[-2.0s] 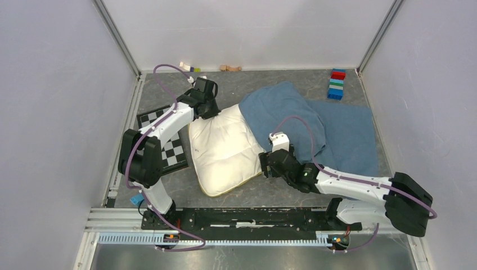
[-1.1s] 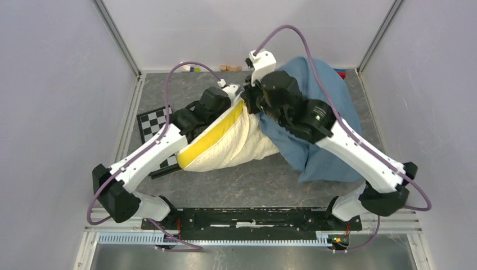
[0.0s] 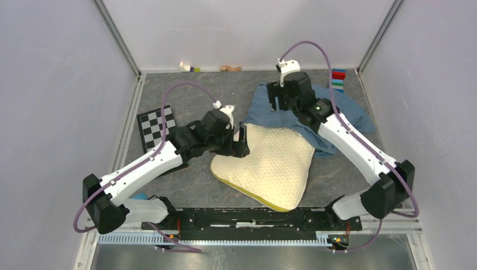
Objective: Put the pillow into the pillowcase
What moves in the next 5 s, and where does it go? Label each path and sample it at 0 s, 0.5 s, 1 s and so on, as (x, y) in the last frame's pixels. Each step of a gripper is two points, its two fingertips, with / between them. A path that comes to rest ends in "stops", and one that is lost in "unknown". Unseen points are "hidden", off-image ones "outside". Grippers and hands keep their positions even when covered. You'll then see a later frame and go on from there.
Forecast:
cream pillow with yellow edge: (266, 164) (268, 164) (267, 159) (260, 149) (253, 146) (246, 143) (241, 141) (237, 141) stops
blue pillowcase: (311, 116) (315, 109) (314, 104) (295, 92) (289, 94) (283, 95) (286, 107) (299, 129) (300, 132) stops
robot's left gripper: (228, 148)/(248, 151) (209, 177)/(229, 172) (221, 166)/(229, 162) (224, 140)/(224, 140) (197, 139)/(209, 132) (214, 162)/(231, 154) (210, 157)/(222, 152) (211, 148)/(213, 148) (206, 148)/(207, 148) stops
robot's right gripper: (270, 101)/(290, 95) (271, 132)/(285, 119) (273, 117)/(274, 117) (224, 101)/(224, 101) (244, 103)/(262, 93) (275, 118)/(279, 116) (257, 145)/(262, 142) (260, 142)/(264, 140) (277, 127)/(285, 124) (255, 147)/(273, 136) (270, 135)/(270, 135)

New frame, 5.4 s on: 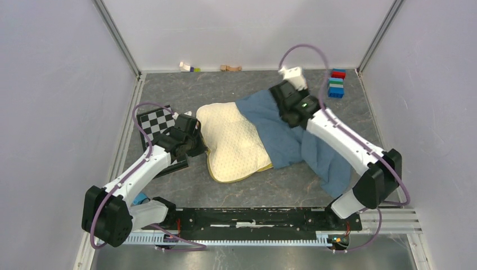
cream pillow with yellow edge: (237, 141) (237, 141) (237, 141) (237, 141) (237, 140) (238, 137) (237, 137) (236, 137) (240, 141) (249, 143) (250, 138)
blue pillowcase: (298, 135) (299, 128) (301, 123) (304, 123) (303, 121) (294, 111) (296, 116) (297, 120) (305, 129) (312, 122) (308, 109)
robot's left gripper: (207, 150)/(207, 150) (207, 153)/(207, 153) (203, 154)/(215, 150) (204, 158)/(221, 152) (216, 157)/(220, 154) (222, 146)/(223, 146) (219, 150)/(219, 150) (218, 150)/(219, 150) (219, 148)/(219, 148) (224, 154)/(240, 151) (217, 133)/(239, 133)
robot's right gripper: (312, 103)/(312, 103) (362, 66)/(362, 66) (323, 63)/(346, 61) (255, 133)/(274, 121) (265, 129)/(267, 127) (231, 139)/(232, 138) (262, 156)/(278, 149) (273, 173)/(290, 167) (247, 144)/(247, 144) (245, 113)/(245, 113) (243, 102)/(243, 102)

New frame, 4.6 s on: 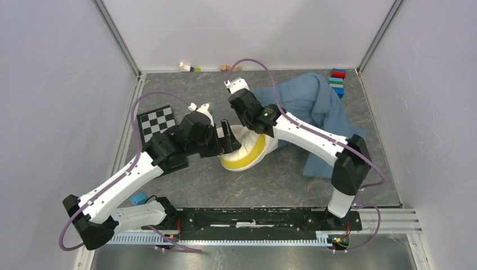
cream pillow with yellow edge: (252, 142) (249, 136) (249, 139) (250, 147) (242, 154) (240, 158) (237, 162) stops
blue pillowcase: (312, 115) (307, 107) (304, 105) (301, 107) (284, 111) (278, 111) (287, 129) (290, 135) (284, 135) (287, 130) (287, 131)
robot's left gripper: (221, 150)/(241, 146) (217, 134)/(239, 134) (239, 127)/(239, 127) (218, 130)/(218, 130) (193, 149)/(202, 141) (187, 146)/(207, 139) (210, 158)/(211, 158) (210, 153)/(210, 153) stops
robot's right gripper: (248, 113)/(248, 113) (241, 102)/(241, 102) (243, 97)/(243, 97) (239, 97)/(239, 97) (244, 108)/(263, 98) (277, 119)/(283, 116) (271, 147)/(277, 144) (275, 144)/(281, 142) (294, 113)/(294, 113) (318, 59)/(328, 59) (274, 86)/(295, 81)

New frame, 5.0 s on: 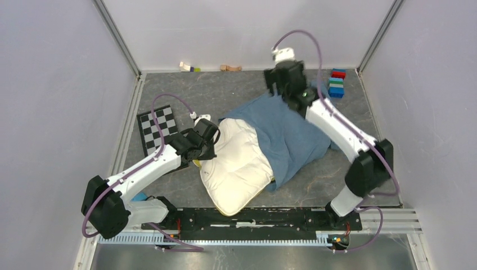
cream pillow with yellow edge: (237, 165) (237, 165) (237, 162) (236, 159) (236, 159) (235, 159) (235, 160) (235, 159) (234, 158) (238, 153) (244, 148)
blue pillowcase: (287, 131) (294, 127) (293, 127) (296, 125) (295, 123) (296, 124) (301, 128) (303, 129) (303, 129) (304, 125) (302, 101)
robot's left gripper: (211, 154)/(211, 154) (210, 153)/(210, 153) (215, 151)/(215, 151) (218, 143)/(218, 143) (217, 144)/(217, 144) (218, 145)/(218, 145) (216, 146)/(224, 143) (202, 167)/(222, 164) (212, 192)/(233, 196) (243, 182)/(243, 182) (253, 151)/(255, 151)
robot's right gripper: (276, 85)/(297, 80) (248, 129)/(264, 119) (239, 120)/(239, 120) (231, 129)/(241, 124) (264, 151)/(275, 146) (264, 157)/(264, 157) (254, 170)/(255, 170) (250, 170)/(262, 161) (265, 187)/(275, 179) (257, 164)/(257, 164) (242, 111)/(242, 111)

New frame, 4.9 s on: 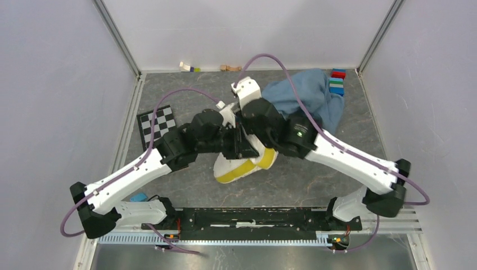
cream pillow with yellow edge: (246, 151) (229, 131) (229, 130) (229, 130) (229, 132) (230, 141) (263, 147) (266, 156) stops
blue pillowcase: (305, 102) (280, 96) (271, 96) (269, 96) (269, 96) (278, 108) (311, 113) (312, 119) (316, 117) (318, 113) (319, 112)
robot's left gripper: (257, 155)/(259, 155) (222, 145)/(222, 145) (224, 139)/(224, 139) (224, 138)/(224, 138) (223, 141)/(223, 141) (221, 146)/(221, 146) (235, 152)/(244, 150) (204, 124)/(222, 116) (214, 165)/(230, 158) (226, 161)/(239, 152) (225, 160)/(238, 151)
robot's right gripper: (245, 114)/(245, 114) (222, 115)/(230, 110) (277, 120)/(298, 119) (285, 110)/(297, 119) (287, 102)/(288, 104) (297, 106)/(297, 106) (303, 72)/(303, 72) (275, 85)/(291, 84) (258, 122)/(272, 112) (264, 137)/(270, 132) (268, 129)/(275, 124)

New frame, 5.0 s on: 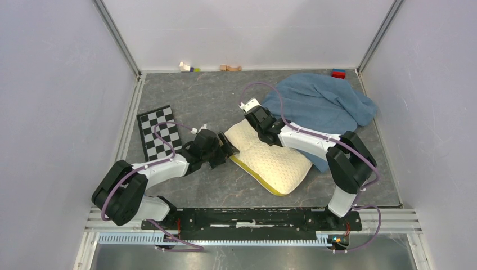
cream pillow with yellow edge: (269, 157) (268, 157) (268, 157) (266, 151) (259, 145) (259, 143) (259, 143) (254, 141) (251, 138) (241, 129) (241, 136)
blue pillowcase: (319, 112) (319, 112) (319, 112) (307, 102) (302, 102) (302, 102) (302, 102) (301, 101) (299, 100) (286, 107) (288, 107)
robot's left gripper: (225, 160)/(238, 151) (234, 156)/(238, 153) (237, 153)/(237, 153) (235, 144)/(235, 144) (228, 139)/(228, 139) (228, 137)/(231, 135) (224, 154)/(240, 147) (245, 161)/(250, 158) (249, 156)/(249, 156) (240, 135)/(240, 135) (242, 144)/(242, 144)
robot's right gripper: (268, 129)/(275, 124) (271, 126)/(271, 126) (268, 120)/(268, 120) (239, 126)/(240, 125) (278, 133)/(293, 128) (287, 144)/(296, 140) (284, 142)/(286, 142) (282, 140)/(291, 136) (260, 126)/(260, 126) (272, 150)/(272, 150) (259, 142)/(259, 142)

